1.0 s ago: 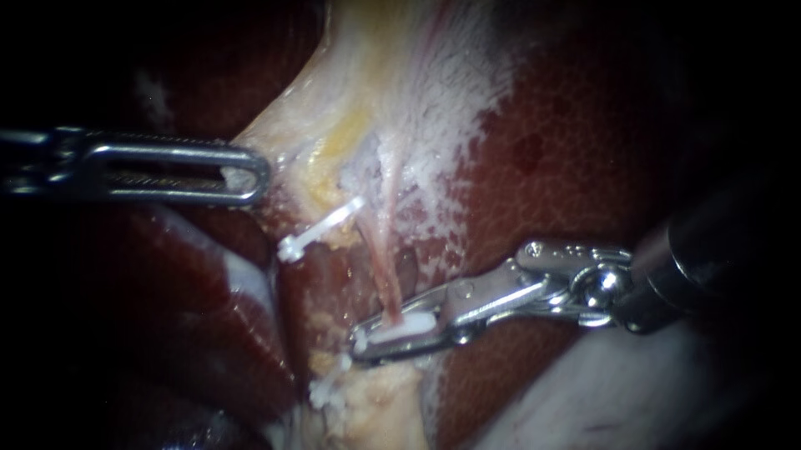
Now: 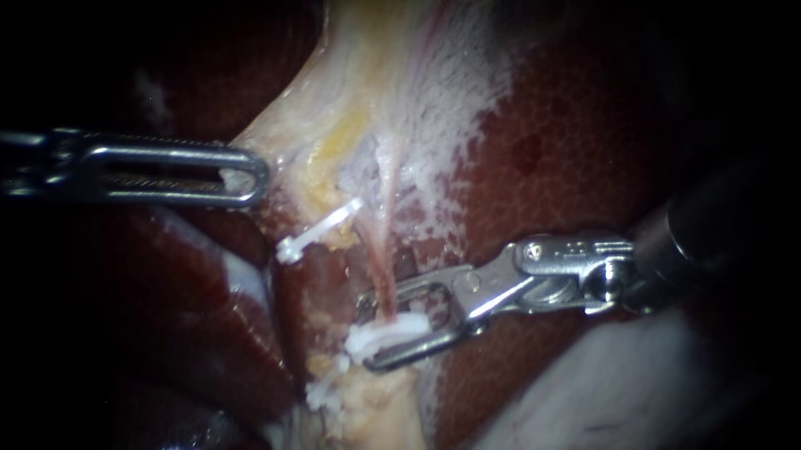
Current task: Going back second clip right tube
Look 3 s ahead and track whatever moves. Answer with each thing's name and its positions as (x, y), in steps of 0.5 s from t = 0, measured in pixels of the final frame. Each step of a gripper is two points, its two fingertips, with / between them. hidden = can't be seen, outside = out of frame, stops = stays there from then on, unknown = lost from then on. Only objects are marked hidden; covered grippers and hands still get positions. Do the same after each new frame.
gallbladder: (352, 110) (350, 111) (350, 112) (355, 112) (360, 111) (382, 106) (384, 106)
white surgical clip: (319, 231) (317, 233) (317, 234) (326, 232) (335, 231) (387, 236) (396, 238)
left gripper: (268, 179)/(263, 171) (265, 179)/(260, 171) (265, 180)/(260, 172) (274, 180)/(269, 172) (283, 180)/(278, 172) (342, 200)/(337, 193) (348, 202)/(343, 195)
right gripper: (359, 302)/(368, 365) (390, 267)/(393, 347) (451, 233)/(458, 324) (469, 229)/(477, 321) (488, 225)/(496, 318) stops

